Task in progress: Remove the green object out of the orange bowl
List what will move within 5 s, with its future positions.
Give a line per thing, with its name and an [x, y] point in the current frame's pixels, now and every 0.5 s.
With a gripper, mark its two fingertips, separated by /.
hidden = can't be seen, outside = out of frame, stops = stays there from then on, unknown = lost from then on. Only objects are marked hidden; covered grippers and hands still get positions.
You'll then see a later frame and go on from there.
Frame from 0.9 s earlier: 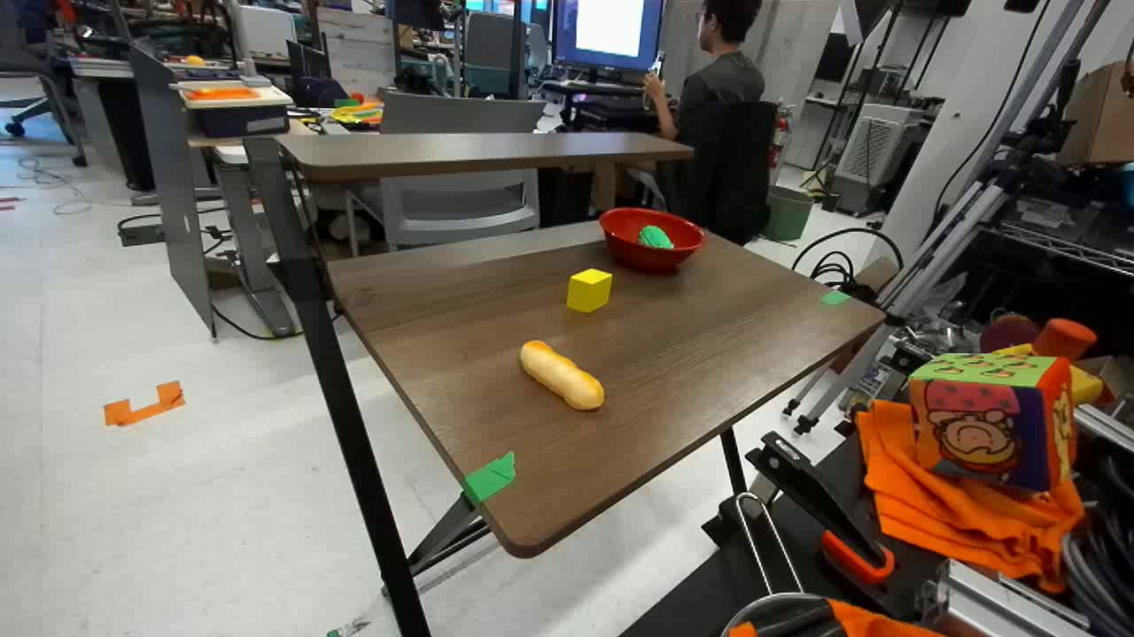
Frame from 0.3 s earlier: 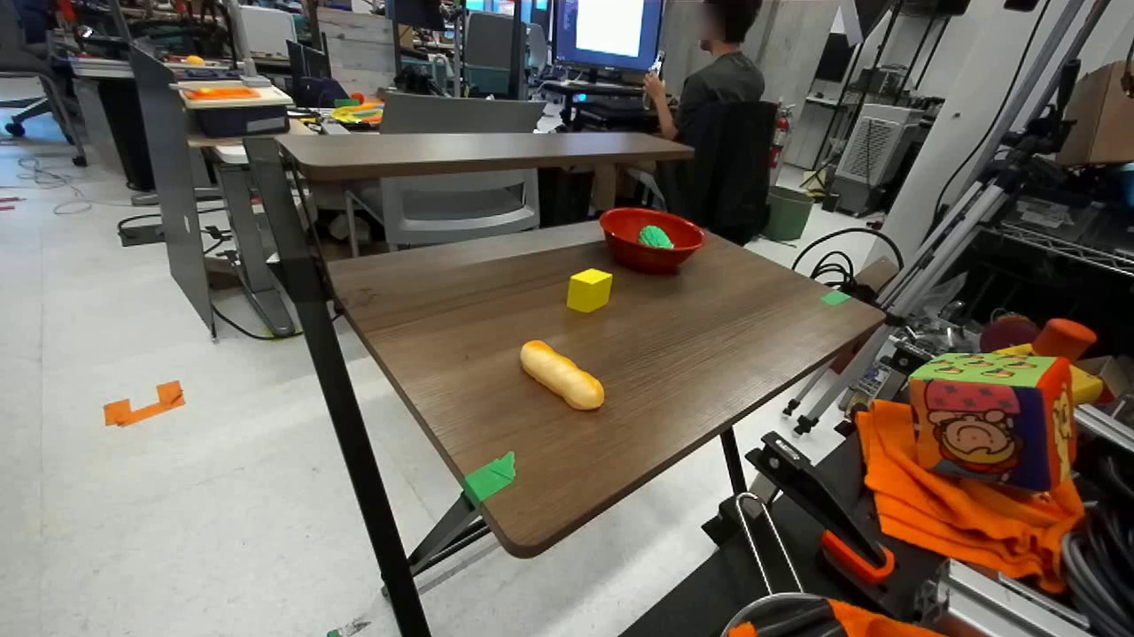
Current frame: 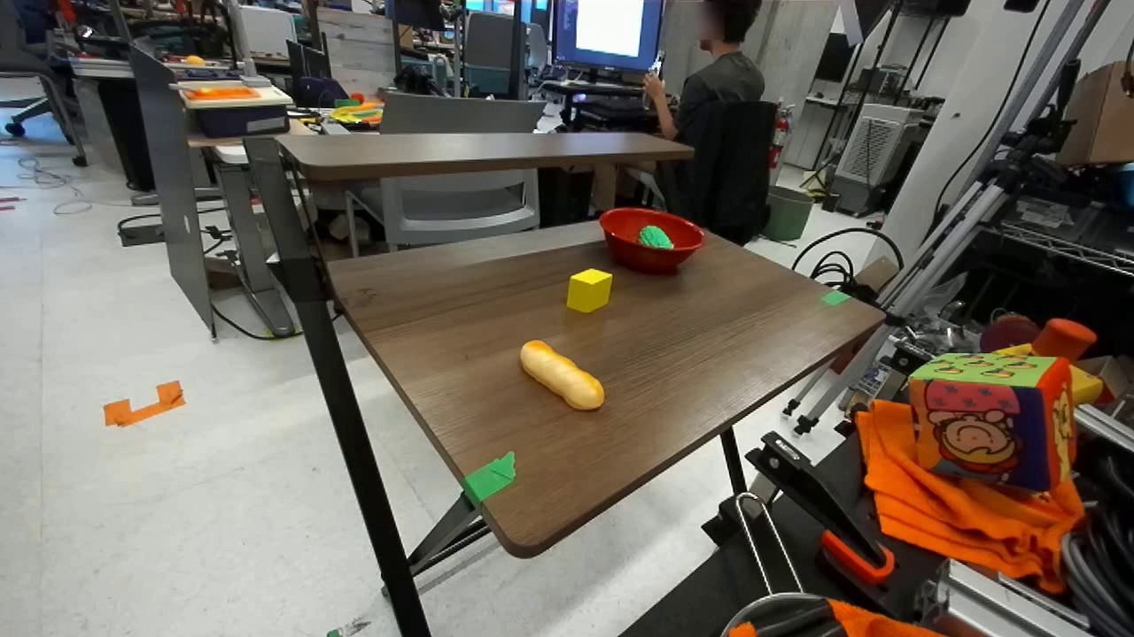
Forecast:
green bumpy toy vegetable: [656, 239] [656, 239] [656, 239] [656, 239] [656, 239] [656, 239] [656, 239] [650, 229] [674, 189] [746, 213] [824, 263]
gripper: [1021, 7]/[955, 12] [917, 30]/[846, 27] [770, 99]/[701, 91] [714, 147]/[651, 142] [697, 200]/[639, 202] [684, 230]/[627, 237] [677, 250]/[640, 256] [666, 240]/[639, 245] [681, 191]/[654, 196] [767, 202]/[741, 211] [830, 265]/[806, 277]

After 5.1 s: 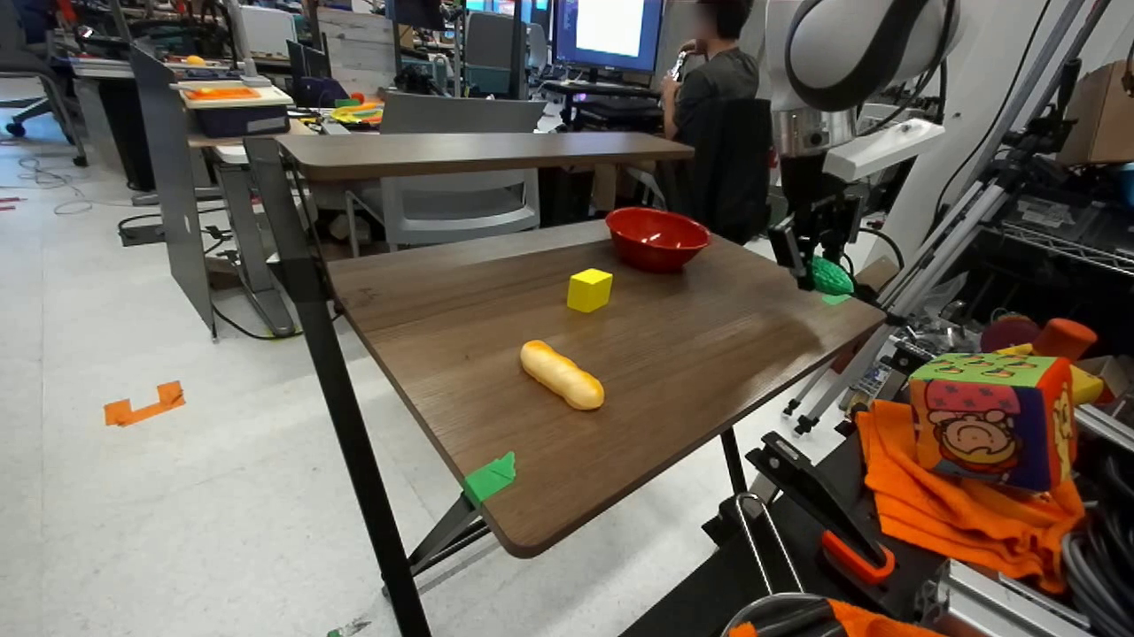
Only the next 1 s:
green bumpy toy vegetable: [827, 276] [820, 299] [815, 299]

